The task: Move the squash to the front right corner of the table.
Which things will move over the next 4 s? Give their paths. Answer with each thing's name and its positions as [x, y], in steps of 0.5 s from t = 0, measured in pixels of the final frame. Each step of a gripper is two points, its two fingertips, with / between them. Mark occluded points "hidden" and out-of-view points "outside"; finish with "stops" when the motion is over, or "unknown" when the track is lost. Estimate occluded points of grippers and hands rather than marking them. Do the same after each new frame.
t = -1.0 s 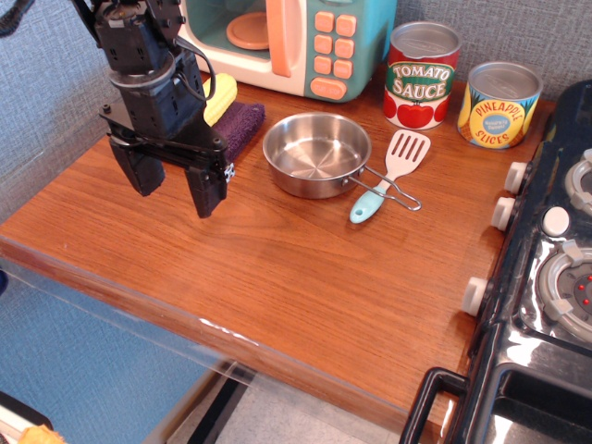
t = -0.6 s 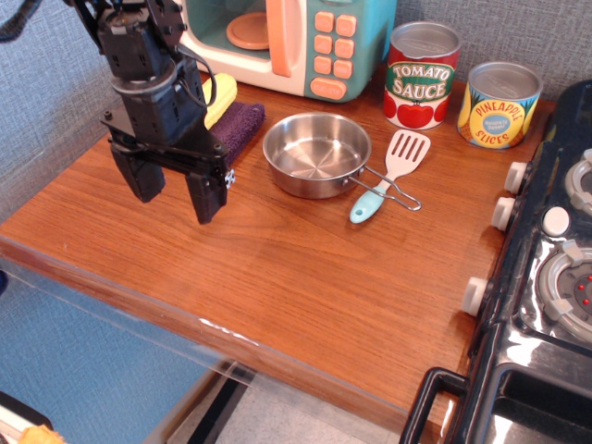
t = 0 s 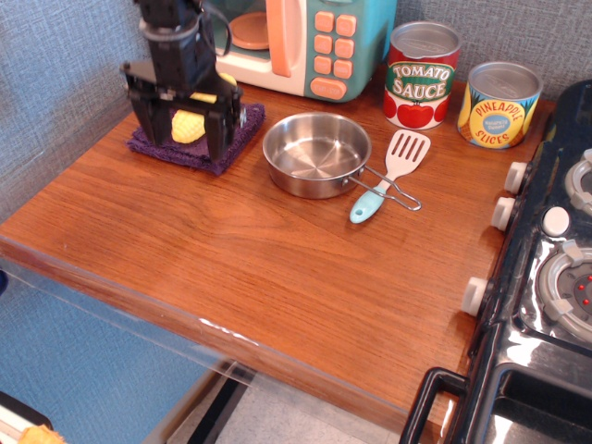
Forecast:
yellow toy corn cob: [204, 109] [204, 109] [199, 108] [190, 101] [197, 76] [259, 184] [311, 282] [318, 287] [324, 292]
black robot gripper: [157, 143]/[216, 158] [154, 89]/[211, 103] [155, 101]/[207, 114] [165, 109]/[208, 120] [172, 80]/[215, 92] [233, 186]/[276, 202] [279, 282]/[326, 311] [274, 283]/[329, 315] [269, 283]/[332, 320]

